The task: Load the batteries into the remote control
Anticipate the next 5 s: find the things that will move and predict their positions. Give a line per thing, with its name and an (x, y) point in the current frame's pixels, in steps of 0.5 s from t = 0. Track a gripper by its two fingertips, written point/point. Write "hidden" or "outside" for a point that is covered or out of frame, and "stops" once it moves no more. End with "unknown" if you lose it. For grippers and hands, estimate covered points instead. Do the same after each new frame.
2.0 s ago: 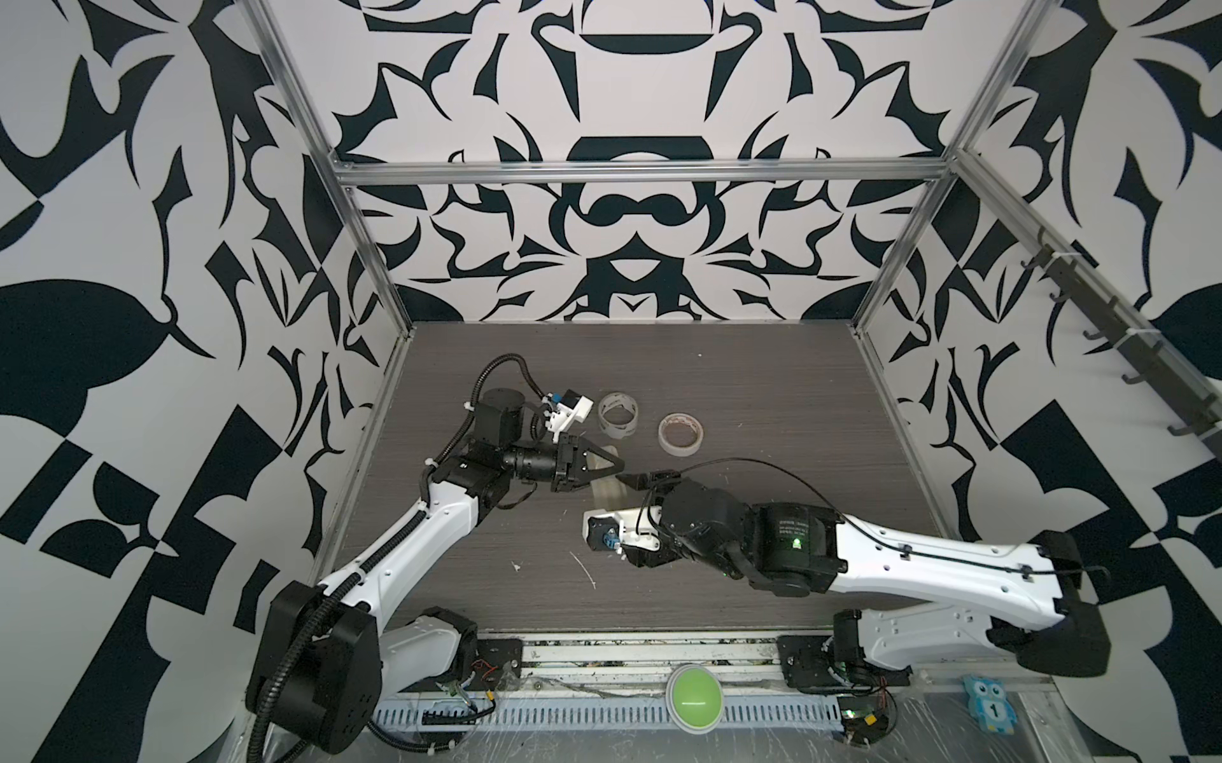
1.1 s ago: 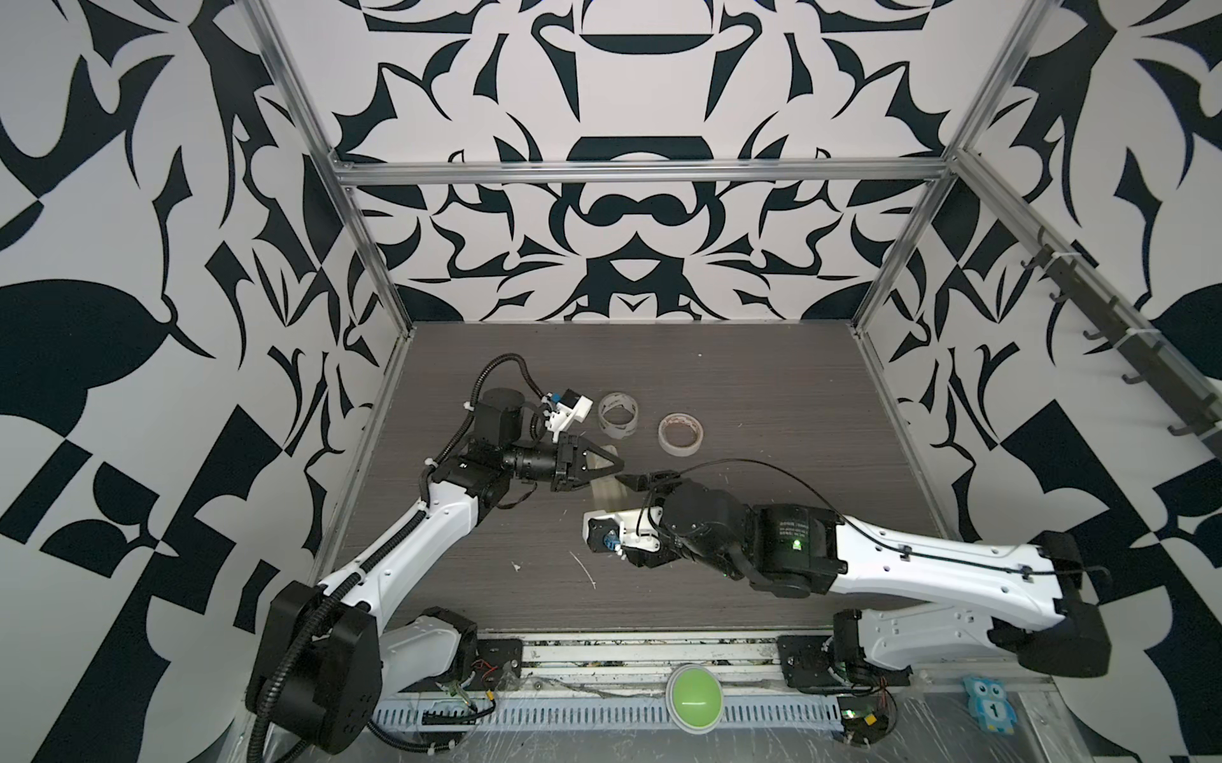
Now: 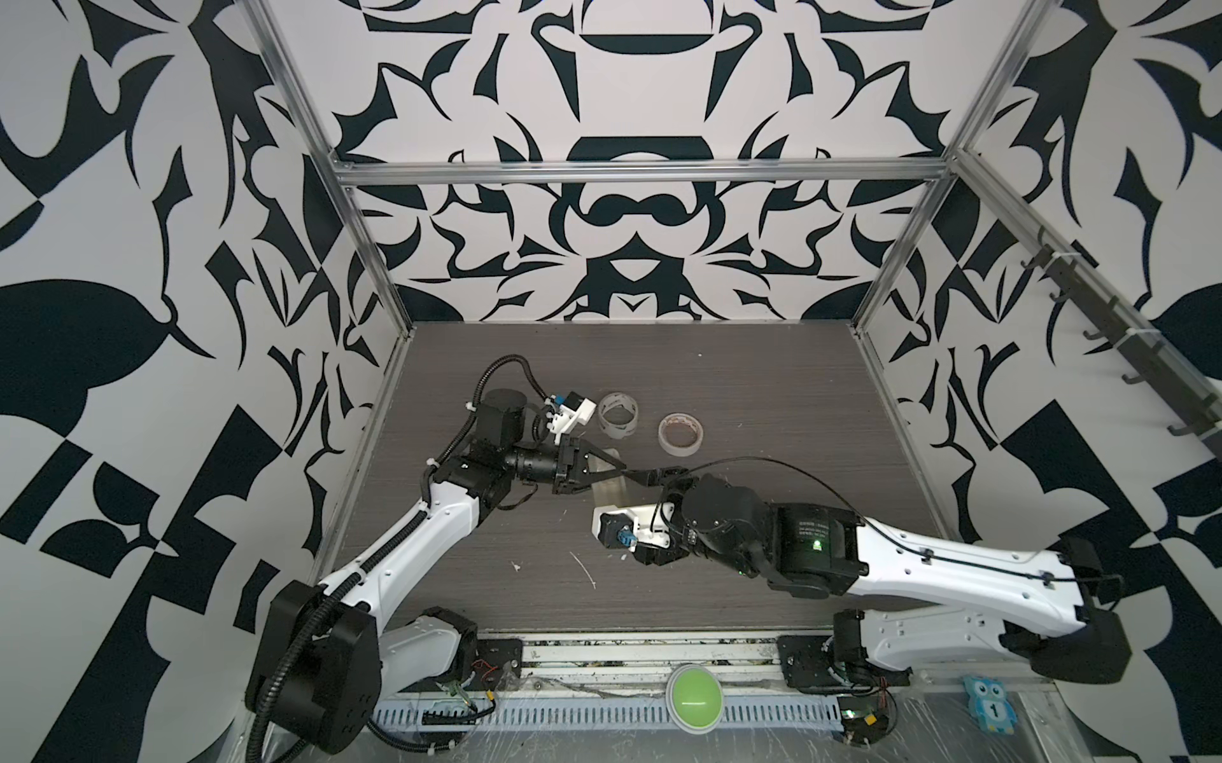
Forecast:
robot's right gripper: (616, 521)/(622, 473) (616, 530)/(620, 482) (615, 527)/(618, 480) (615, 526)/(619, 480) (615, 526)/(618, 480) (613, 520)/(618, 475) (620, 534)/(625, 479) stops

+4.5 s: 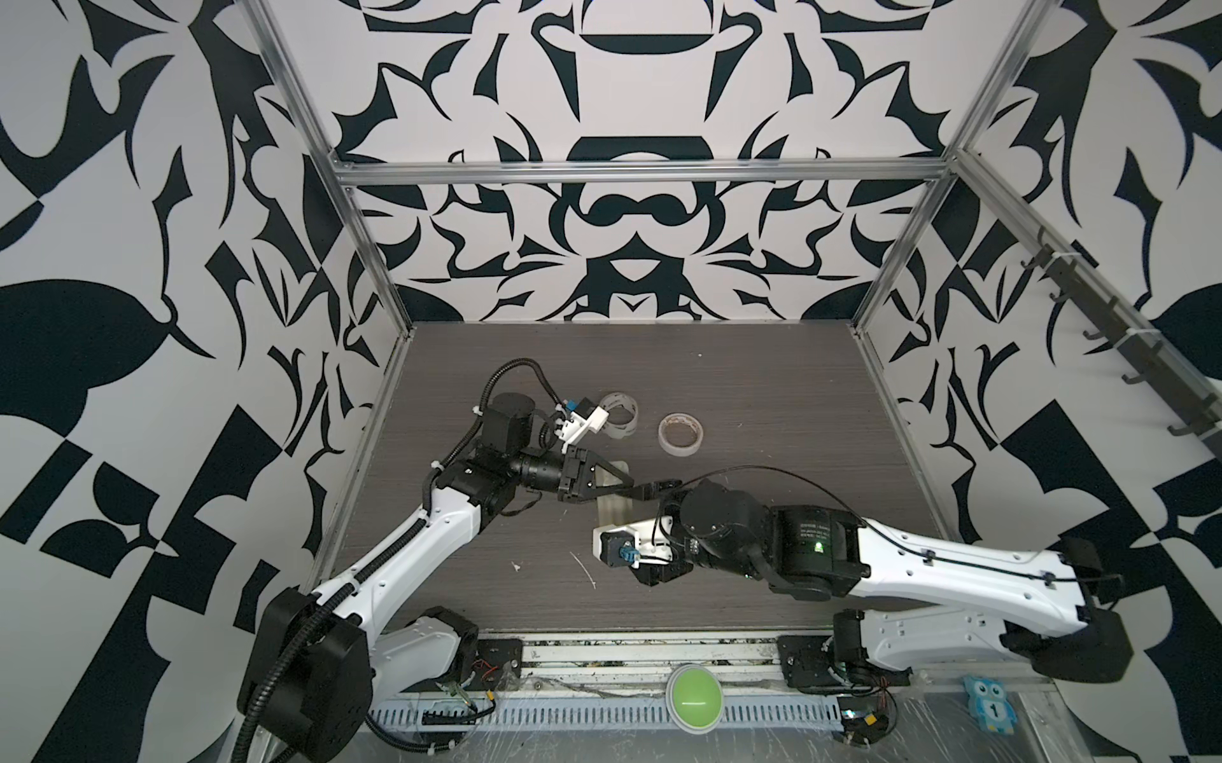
robot's right gripper: (616, 547)/(616, 494) (616, 539)/(617, 489) (618, 536)/(619, 488) (617, 523)/(621, 475) (617, 548)/(616, 497) (616, 546)/(615, 496) (617, 545)/(616, 494) (617, 543)/(616, 493) (618, 539)/(617, 490) (619, 537)/(618, 489) (621, 514)/(624, 467)

